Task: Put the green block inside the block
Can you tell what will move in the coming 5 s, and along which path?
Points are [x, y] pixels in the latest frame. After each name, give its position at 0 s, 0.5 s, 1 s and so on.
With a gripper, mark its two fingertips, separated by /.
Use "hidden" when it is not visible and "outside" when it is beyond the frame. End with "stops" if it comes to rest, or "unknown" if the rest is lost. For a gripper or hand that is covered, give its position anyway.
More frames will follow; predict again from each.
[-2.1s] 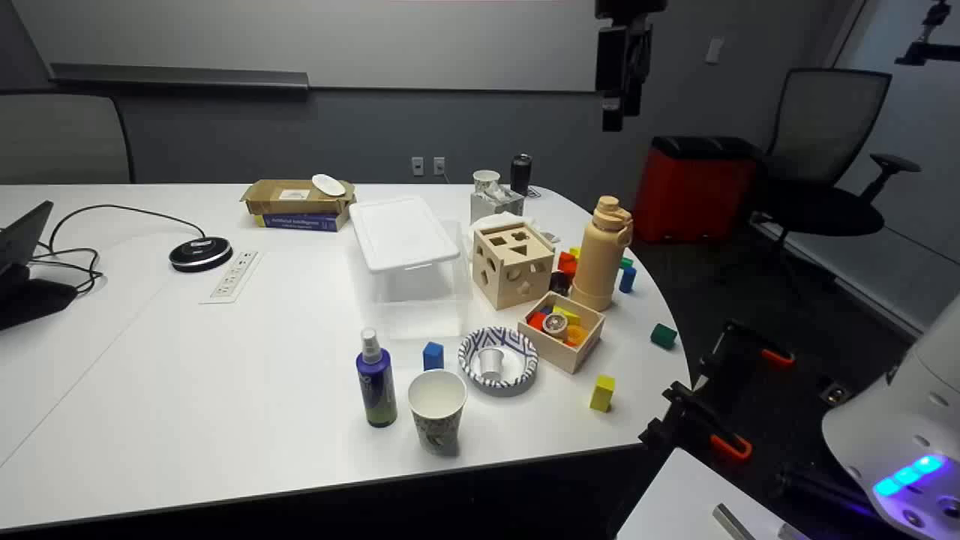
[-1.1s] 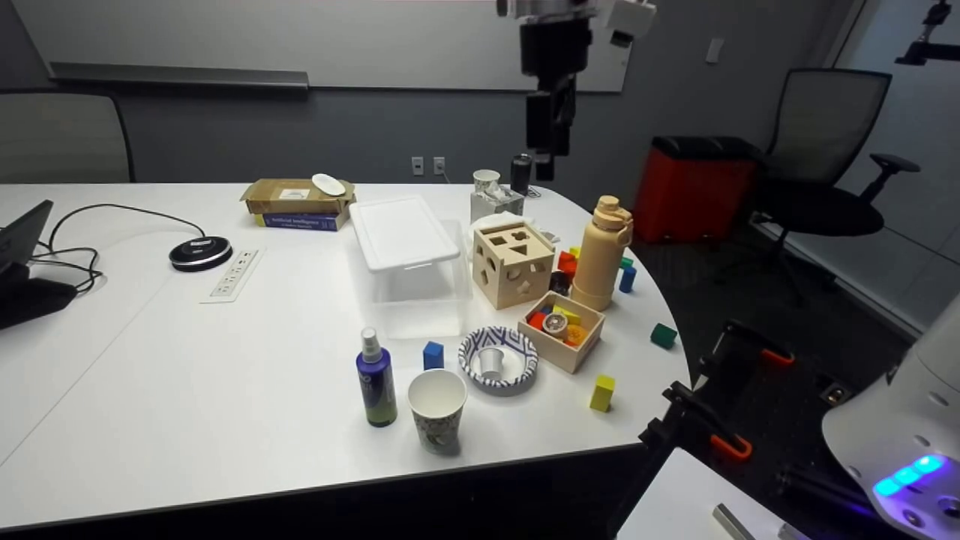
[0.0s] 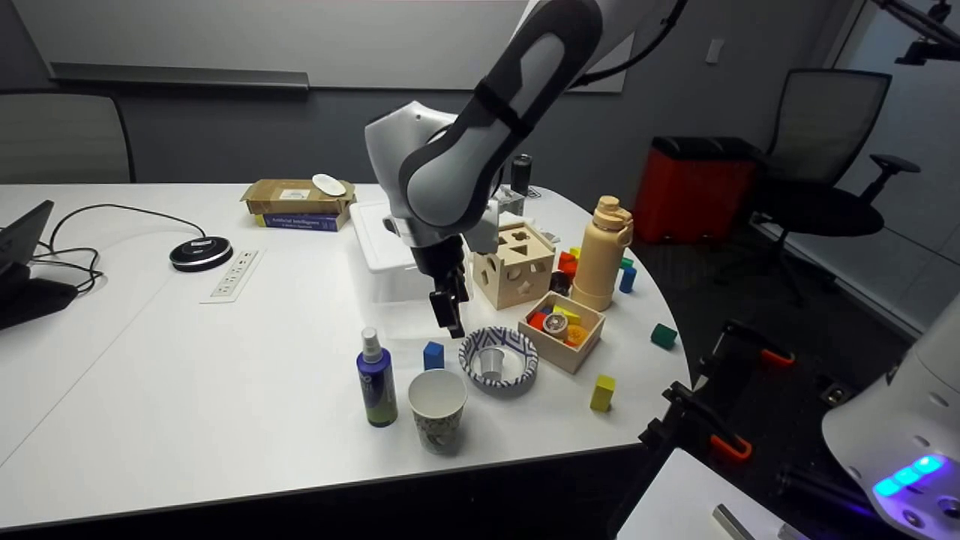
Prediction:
blue block: [434, 357] [434, 357] [434, 357] [434, 357] [433, 358] [432, 361] [425, 358] [410, 324] [426, 234] [450, 212] [466, 213]
gripper: [463, 301]/[459, 333] [456, 328]/[454, 362] [449, 343]/[448, 379] [443, 339]/[437, 376] [444, 342]/[437, 371] [440, 350]/[437, 364] [435, 348]/[432, 362] [418, 320]/[413, 334] [432, 223]/[422, 230] [469, 200]/[457, 203] [475, 216]/[461, 219]

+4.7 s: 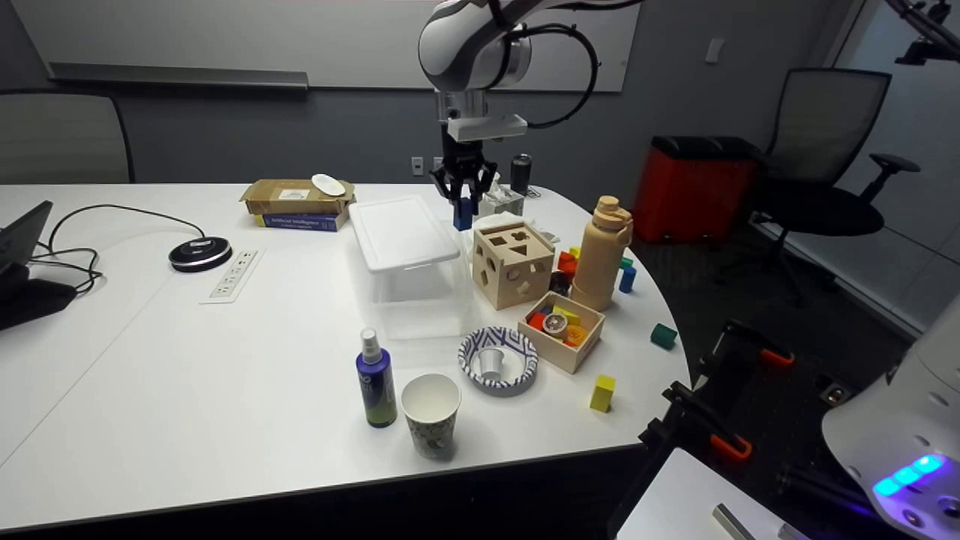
blue block: [462, 214] [471, 212] [490, 214] [494, 219] [498, 223] [496, 226] [494, 228] [497, 228] [497, 229] [500, 236] [505, 263]
gripper: [473, 213]/[460, 216] [480, 212]/[466, 213] [500, 215]/[486, 217] [503, 224]/[489, 226] [507, 223]/[494, 226] [503, 229]/[490, 233] [502, 228]/[490, 232] [505, 227]/[493, 231] [505, 227]/[492, 231] [509, 239]/[497, 244] [514, 238]/[494, 245]

